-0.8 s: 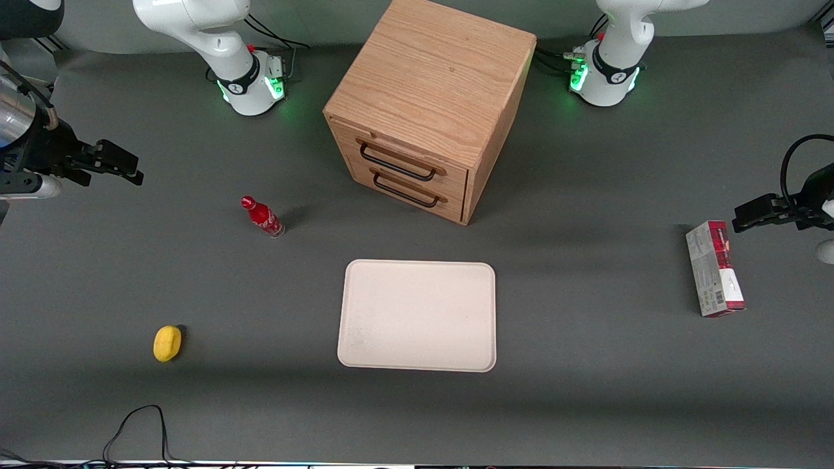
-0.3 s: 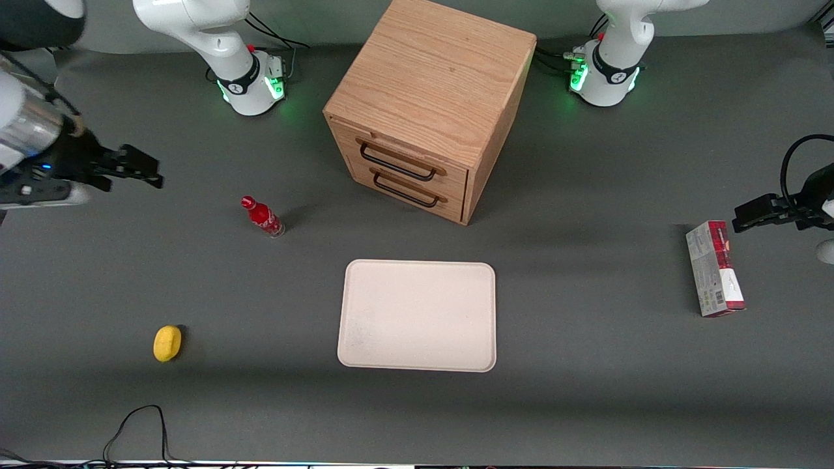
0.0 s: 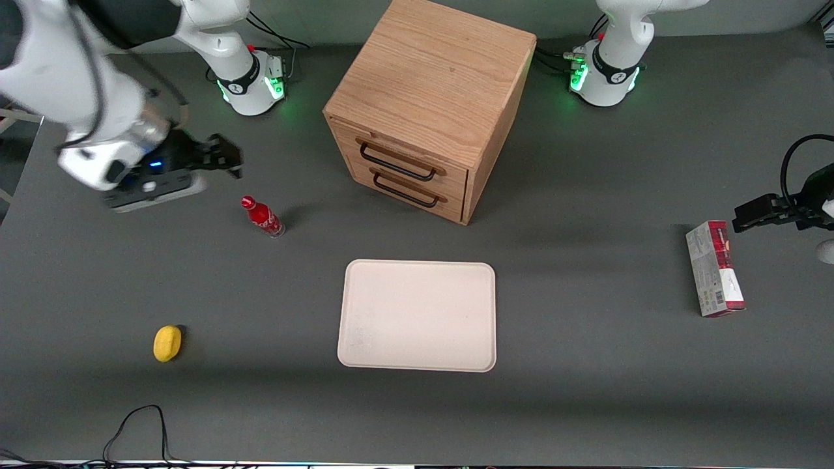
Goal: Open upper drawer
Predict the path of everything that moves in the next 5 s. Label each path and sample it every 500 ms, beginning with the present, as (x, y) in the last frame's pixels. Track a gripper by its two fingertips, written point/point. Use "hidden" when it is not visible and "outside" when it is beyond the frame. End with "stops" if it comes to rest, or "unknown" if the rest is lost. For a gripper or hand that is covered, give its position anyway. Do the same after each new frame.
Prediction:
upper wooden drawer with black handle: (420, 122) (420, 122) (420, 122) (420, 122) (420, 122) (420, 122) (417, 127) (412, 136) (399, 160) (386, 185) (382, 193)
left gripper: (241, 175)/(240, 158) (340, 103)/(330, 87) (370, 118)/(356, 105) (395, 133)/(379, 122) (397, 145)/(384, 136) (399, 158)/(389, 149) (396, 169)/(388, 161) (390, 180)/(383, 173) (373, 207)/(364, 199) (350, 234)/(338, 225) (313, 251)/(302, 238)

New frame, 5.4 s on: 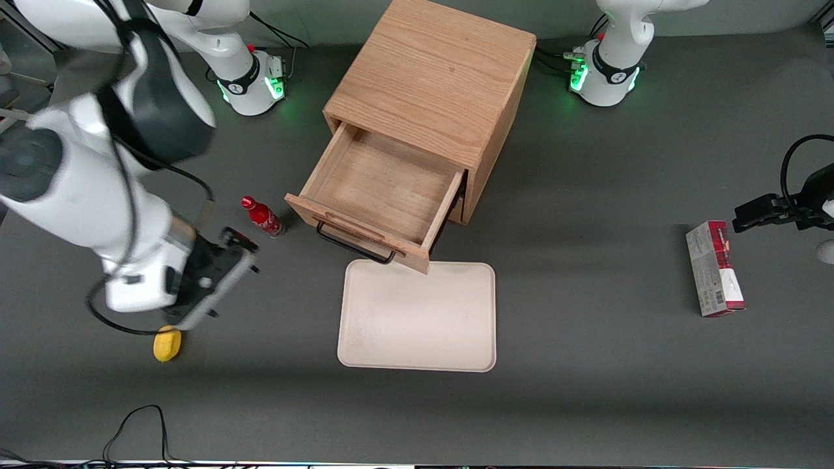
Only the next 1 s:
left gripper: (257, 270)/(255, 248) (186, 221)/(182, 202) (142, 173)/(137, 156)

